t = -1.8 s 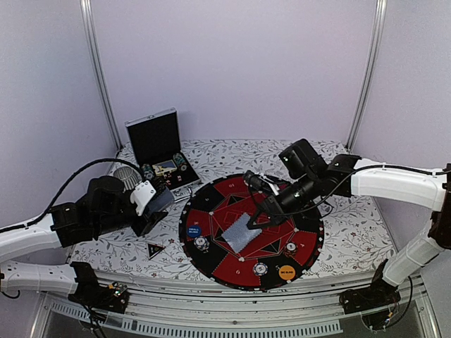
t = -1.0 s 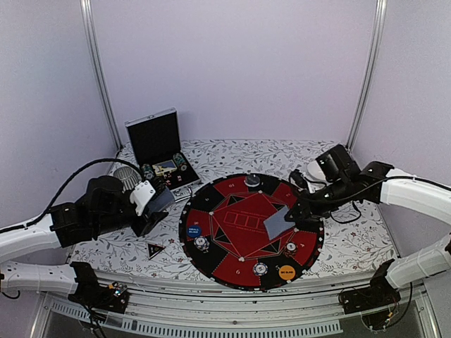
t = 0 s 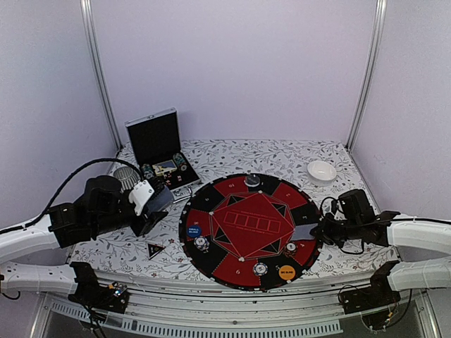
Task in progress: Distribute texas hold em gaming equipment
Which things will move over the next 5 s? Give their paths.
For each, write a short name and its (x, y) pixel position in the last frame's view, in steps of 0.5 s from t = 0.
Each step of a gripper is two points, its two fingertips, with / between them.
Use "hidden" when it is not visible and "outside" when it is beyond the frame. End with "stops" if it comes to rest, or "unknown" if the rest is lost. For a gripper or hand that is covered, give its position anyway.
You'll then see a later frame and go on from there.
blue-backed playing card: (159, 199) (159, 199) (164, 203) (168, 208) (168, 208) (168, 208) (169, 208) (170, 206) (170, 205) (171, 204) (176, 193)
deck of blue-backed cards: (159, 200) (159, 200) (164, 204) (168, 209) stops
robot's left gripper: (155, 198)/(166, 213) (156, 199)/(167, 214) (162, 202)/(171, 218) (167, 207)/(174, 223) (165, 206)/(173, 222) stops
robot's right gripper: (311, 232)/(312, 233) (323, 211)/(333, 223) (228, 174)/(240, 175) (181, 188)/(188, 189) (170, 199)/(178, 200) (172, 204)/(182, 205) (172, 202)/(180, 202) (175, 201)/(178, 201) (177, 198)/(178, 198) (177, 196)/(179, 196) (179, 188)/(180, 188)

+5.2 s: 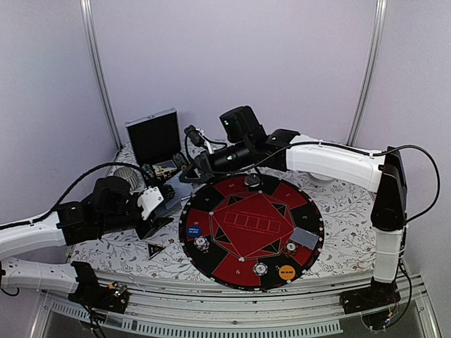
blue-backed playing card: (179, 187) (211, 161) (186, 202) (183, 212) (183, 216) stops
deck of blue-backed cards: (166, 209) (165, 206) (163, 204) (161, 201) (161, 201) (163, 201) (167, 202) (169, 204) (169, 203) (169, 201) (167, 197)
thin packet of blue-backed cards: (167, 207) (165, 204) (163, 202) (161, 200) (161, 200) (164, 200) (168, 201) (170, 203) (169, 202) (169, 200) (168, 196)
robot's left gripper: (163, 204)/(172, 219) (162, 202)/(171, 217) (161, 201)/(170, 216) (159, 198)/(168, 214) (159, 198)/(168, 214) (163, 202)/(171, 218) (165, 195)/(173, 213) (166, 193)/(174, 211) (167, 195)/(172, 207) (170, 203)/(171, 205) (169, 198)/(170, 200)
robot's right gripper: (181, 180)/(181, 180) (218, 155)/(219, 156) (195, 196)/(195, 197) (188, 206)/(190, 208) (191, 191)/(208, 198) (183, 173)/(200, 169) (174, 191)/(188, 189) (175, 198)/(190, 196) (175, 198)/(188, 197) (178, 190)/(190, 190) (187, 175)/(201, 178)

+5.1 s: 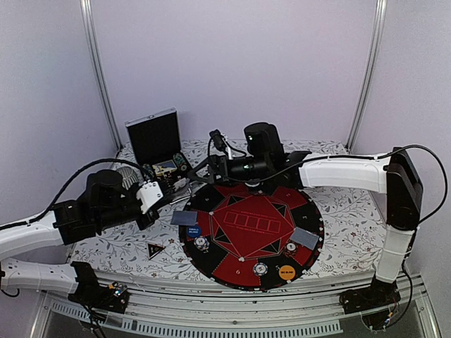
deck of blue-backed cards: (167, 196) (191, 205) (214, 214) (235, 229) (245, 233) (251, 234) (253, 237) (252, 241) (248, 242) (245, 247) (238, 256)
thin packet of blue-backed cards: (168, 195) (192, 203) (216, 212) (237, 226) (246, 231) (252, 232) (254, 235) (253, 239) (249, 239) (246, 245) (238, 254)
robot's left gripper: (169, 198)/(170, 199) (179, 209)/(180, 211) (203, 222)/(203, 224) (223, 236)/(223, 237) (241, 239)/(241, 241) (244, 239)/(245, 241) (247, 244)/(247, 245) (245, 248)/(245, 250) (244, 249)/(244, 251) (236, 254)/(236, 256) (225, 265)/(225, 267)
robot's right gripper: (189, 175)/(204, 179) (235, 161)/(250, 163) (249, 170)/(258, 161) (256, 199)/(269, 197) (276, 206)/(288, 208) (272, 227)/(280, 233) (276, 217)/(285, 205) (270, 256)/(269, 234) (259, 247)/(259, 244) (251, 254)/(251, 253) (240, 266)/(240, 265)

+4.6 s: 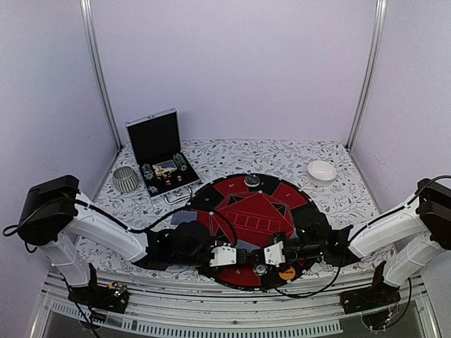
deck of blue-backed cards: (244, 249) (236, 259) (233, 262) stops
thin packet of blue-backed cards: (245, 247) (236, 257) (233, 259) (230, 256) (227, 253) (222, 246) (217, 240) (223, 250) (231, 249) (238, 242) (236, 249)
robot's left gripper: (234, 256)/(234, 258) (222, 268)/(222, 270) (220, 262)/(220, 281) (216, 254)/(218, 278) (219, 262)/(219, 263) (215, 249)/(215, 250) (204, 240)/(205, 240) (214, 254)/(214, 254) (215, 259)/(215, 259) (213, 244)/(214, 272) (194, 233)/(208, 256)
robot's right gripper: (249, 257)/(249, 256) (237, 270)/(237, 269) (236, 274)/(236, 273) (236, 267)/(236, 266) (239, 261)/(238, 260) (247, 243)/(255, 202) (232, 203)/(245, 195) (221, 236)/(227, 227) (226, 248)/(226, 248) (240, 235)/(240, 235) (245, 238)/(245, 238)

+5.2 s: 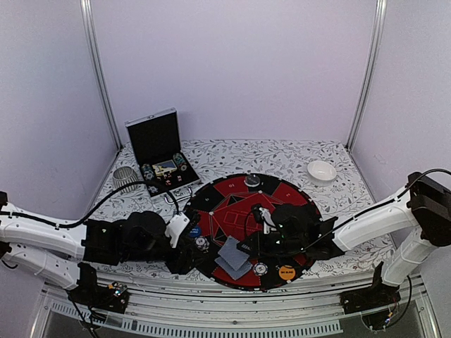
robot's left gripper: (194, 244)/(207, 257) (201, 256)/(212, 265) (206, 254)/(216, 261) (207, 256)/(217, 263) (209, 252)/(219, 260) (204, 266)/(204, 266) (218, 270)/(218, 270) (223, 271)/(223, 271) (224, 270)/(224, 270) (218, 263)/(222, 267) (181, 222)/(195, 229)
robot's right gripper: (238, 247)/(239, 247) (239, 254)/(239, 254) (238, 255)/(240, 255) (238, 253)/(245, 254) (235, 244)/(252, 242) (250, 230)/(250, 230) (242, 247)/(243, 247) (238, 251)/(239, 250) (240, 253)/(242, 252) (237, 245)/(254, 238) (221, 267)/(243, 247)

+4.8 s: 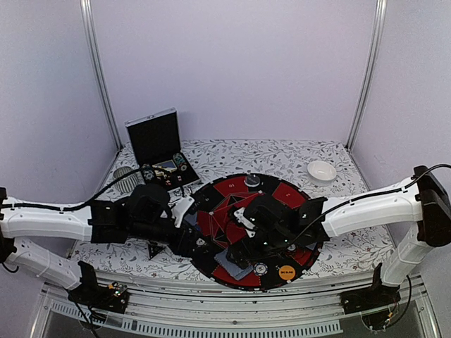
deck of blue-backed cards: (233, 263) (233, 263) (233, 263) (232, 264) (232, 264) (230, 263) (220, 257) (210, 252) (202, 248) (197, 250) (192, 250)
thin packet of blue-backed cards: (233, 262) (233, 262) (233, 262) (232, 262) (232, 263) (230, 261) (220, 256) (210, 251) (202, 247) (197, 249) (192, 248)
robot's left gripper: (201, 235)/(212, 245) (177, 223)/(191, 230) (176, 226)/(190, 233) (176, 226)/(190, 233) (177, 227)/(190, 235) (182, 237)/(194, 242) (191, 240)/(201, 246) (194, 248)/(202, 252) (194, 249)/(201, 252) (192, 243)/(199, 244) (193, 244)/(198, 245)
robot's right gripper: (227, 258)/(250, 241) (225, 272)/(246, 251) (227, 274)/(246, 255) (227, 275)/(243, 258) (228, 272)/(241, 259) (228, 271)/(240, 258) (219, 264)/(228, 250) (210, 262)/(215, 246) (209, 261)/(213, 246) (204, 261)/(207, 246) (201, 260)/(204, 244)

